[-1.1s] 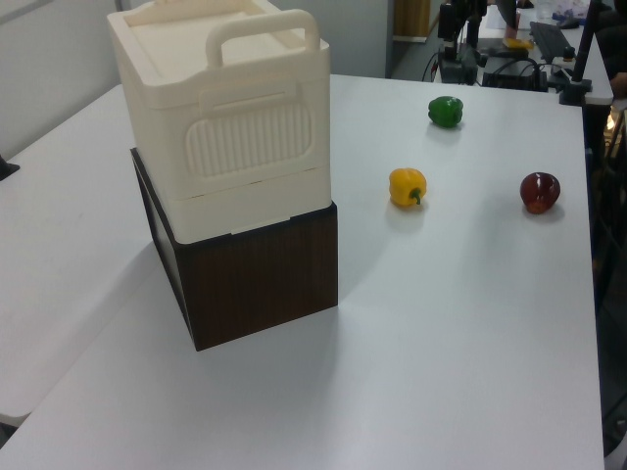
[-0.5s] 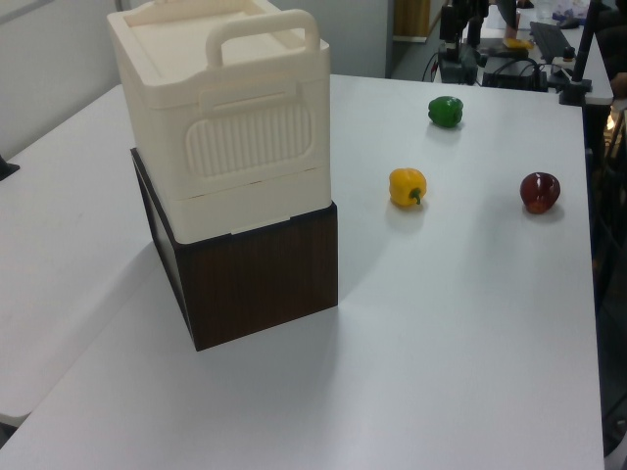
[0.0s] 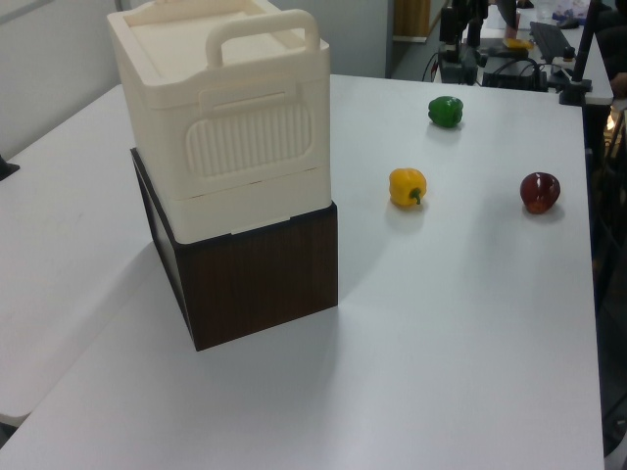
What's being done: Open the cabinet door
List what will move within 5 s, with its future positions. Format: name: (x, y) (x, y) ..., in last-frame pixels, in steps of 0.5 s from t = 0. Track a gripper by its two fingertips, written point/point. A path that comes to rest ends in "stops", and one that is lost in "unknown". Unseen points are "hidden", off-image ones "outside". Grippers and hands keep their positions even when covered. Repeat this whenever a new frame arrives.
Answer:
cream plastic cabinet door: hidden hidden hidden hidden hidden hidden hidden hidden hidden (317, 91) (331, 83)
gripper: (477, 46)/(456, 62) (472, 55)/(452, 71) (453, 66)/(439, 76) (414, 72)/(410, 83) (387, 85)/(394, 99) (354, 101)/(366, 119) (328, 127)/(334, 138) (326, 132)/(328, 135) (328, 132)/(330, 135) (359, 122)/(362, 125) (399, 115)/(406, 122)

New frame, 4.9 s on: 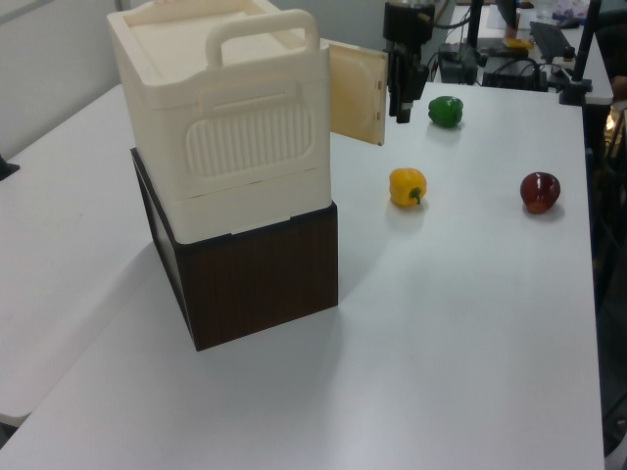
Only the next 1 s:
cream plastic cabinet door: (330, 84) (337, 78) (341, 73)
gripper: (397, 116)/(403, 122) (433, 88)/(444, 102) (462, 63)/(458, 76)

